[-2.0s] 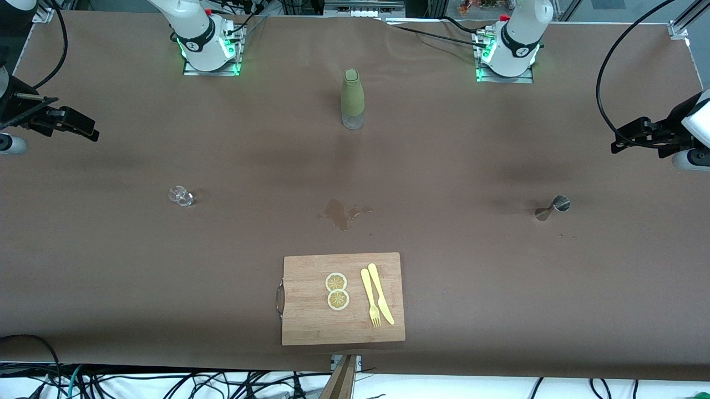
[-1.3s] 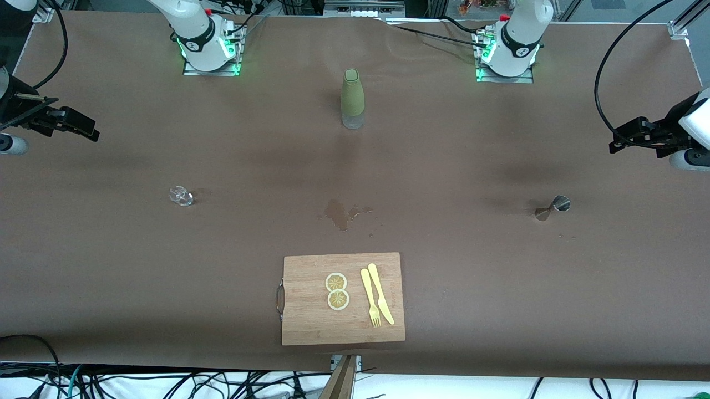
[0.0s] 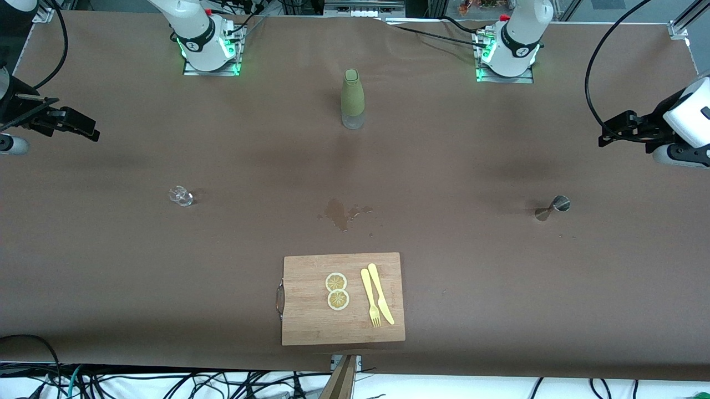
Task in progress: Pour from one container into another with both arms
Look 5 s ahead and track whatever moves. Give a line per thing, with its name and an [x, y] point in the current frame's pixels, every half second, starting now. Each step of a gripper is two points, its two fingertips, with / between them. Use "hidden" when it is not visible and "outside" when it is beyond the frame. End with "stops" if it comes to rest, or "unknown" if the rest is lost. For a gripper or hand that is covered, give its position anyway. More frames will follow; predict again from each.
robot's left gripper: [601, 142]/[645, 148] [599, 136]/[642, 143] [597, 131]/[640, 138] [592, 132]/[635, 139] [586, 140]/[626, 150] [603, 147]/[638, 160] [611, 147]/[640, 163] [611, 156]/[631, 178] [602, 168]/[615, 194] [590, 179]/[600, 206] [581, 190]/[590, 219]
robot's right gripper: [53, 133]/[95, 137] [53, 132]/[95, 137] [53, 132]/[95, 137] [53, 132]/[95, 137] [53, 132]/[95, 137] [52, 132]/[94, 136] [61, 137]/[102, 141] [84, 157]/[120, 150] [97, 181]/[125, 165] [105, 197]/[121, 172] [122, 208]/[131, 179]

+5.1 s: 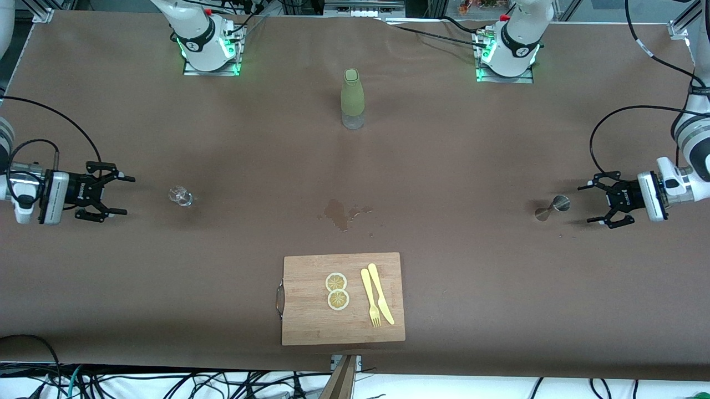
metal jigger: [552, 208] [552, 208] [552, 208] [552, 208] [552, 208] [552, 208] [549, 205] [545, 201] [545, 201] [541, 202] [526, 205]
robot's left gripper: [578, 191]/[587, 220] [564, 194]/[571, 222] [556, 195]/[564, 224] [544, 195]/[550, 223] [534, 197]/[540, 224] [530, 197]/[535, 223] [526, 203]/[529, 215] [526, 206]/[527, 209] [525, 203]/[526, 205] [523, 201]/[523, 204] [504, 205]/[504, 207]
robot's right gripper: [127, 211]/[135, 181] [145, 216]/[150, 186] [162, 216]/[167, 187] [175, 214]/[177, 186] [183, 213]/[184, 186] [187, 213]/[189, 186] [186, 213]/[187, 186] [185, 212]/[187, 187] [187, 209]/[189, 190] stops

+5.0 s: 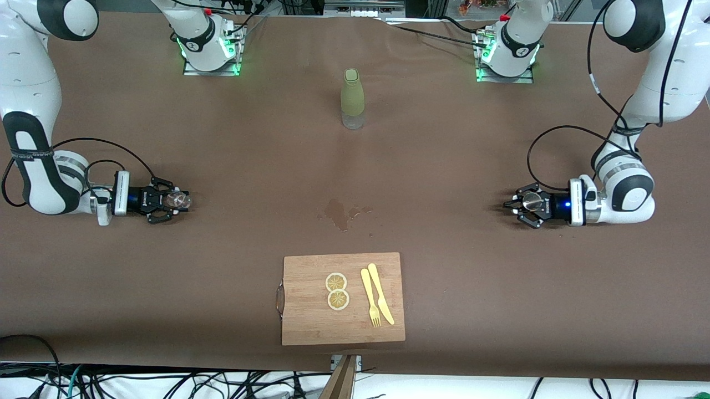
small clear glass: [179, 201] [181, 208] [195, 211] [213, 214] [237, 215] [263, 214] [284, 212] [300, 207] [311, 202] [321, 199] [328, 196]
metal jigger: [525, 205] [500, 207] [473, 211] [441, 211] [415, 210] [392, 208] [376, 206] [367, 204] [358, 202] [350, 199] [347, 198]
robot's left gripper: [503, 205]/[503, 207] [478, 207]/[478, 210] [450, 212]/[450, 215] [419, 214]/[419, 217] [388, 213]/[388, 216] [366, 209]/[366, 212] [359, 211]/[359, 214] [348, 211]/[348, 213] [339, 208]/[340, 210] [332, 205]/[332, 208] [330, 204]/[331, 207]
robot's right gripper: [187, 208]/[188, 194] [188, 217]/[189, 202] [202, 220]/[202, 205] [220, 222]/[219, 207] [244, 226]/[244, 210] [269, 226]/[269, 209] [284, 221]/[285, 204] [299, 218]/[300, 201] [310, 212]/[311, 196] [317, 210]/[319, 193] [322, 207]/[323, 190]

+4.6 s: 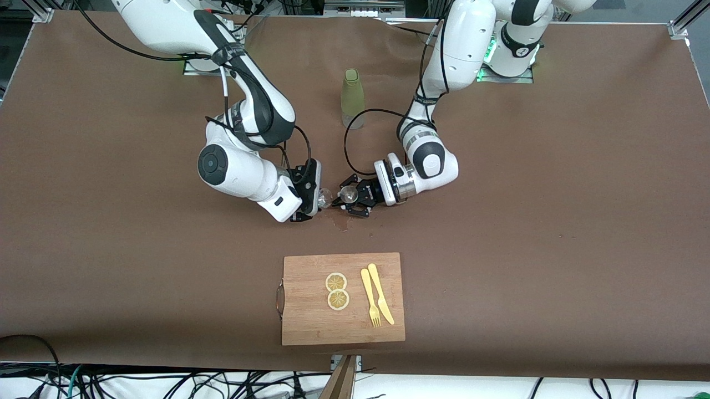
small clear glass: [323, 198] [329, 196] [336, 193] [339, 192] [342, 191] stops

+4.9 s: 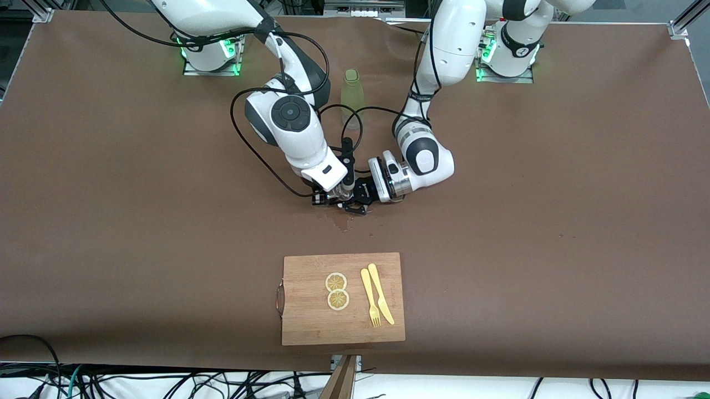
small clear glass: [346, 190] [344, 192] [320, 205] [278, 217] [237, 214] [199, 204] [182, 198] stops
metal jigger: [345, 196] [345, 196] [349, 201] [366, 214] [395, 228] [439, 238] [482, 234] [505, 225] [518, 217] [531, 209] [539, 205]
robot's left gripper: [328, 203]/[329, 205] [328, 204]/[329, 206] [331, 206]/[331, 208] [348, 223]/[349, 225] [376, 238]/[377, 240] [415, 246]/[416, 249] [463, 243]/[464, 246] [488, 221]/[489, 224] [511, 211]/[511, 214] [513, 210]/[514, 213] [519, 209]/[519, 212]
robot's right gripper: [324, 203]/[324, 187] [329, 205]/[330, 189] [314, 218]/[317, 201] [286, 230]/[289, 212] [244, 226]/[246, 207] [206, 213]/[206, 196] [190, 208]/[192, 193] [185, 209]/[187, 195] [185, 211]/[187, 194] [169, 218]/[173, 191] [129, 221]/[134, 190]

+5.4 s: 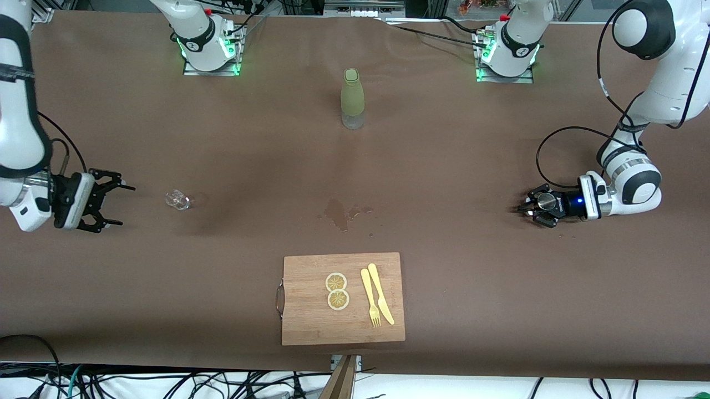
robot's left gripper: [517, 208]/[518, 211] [516, 202]/[518, 217] [520, 195]/[525, 223] [536, 197]/[542, 225] [556, 195]/[562, 223] [585, 193]/[590, 224] [607, 184]/[613, 218] [599, 172]/[616, 206] [593, 162]/[625, 188] [588, 139]/[631, 155] [596, 122]/[643, 131]
robot's right gripper: [120, 222]/[132, 190] [124, 225]/[149, 200] [128, 212]/[163, 197] [117, 179]/[157, 171] [57, 157]/[101, 155] [28, 138]/[73, 139] [29, 128]/[73, 129] stops

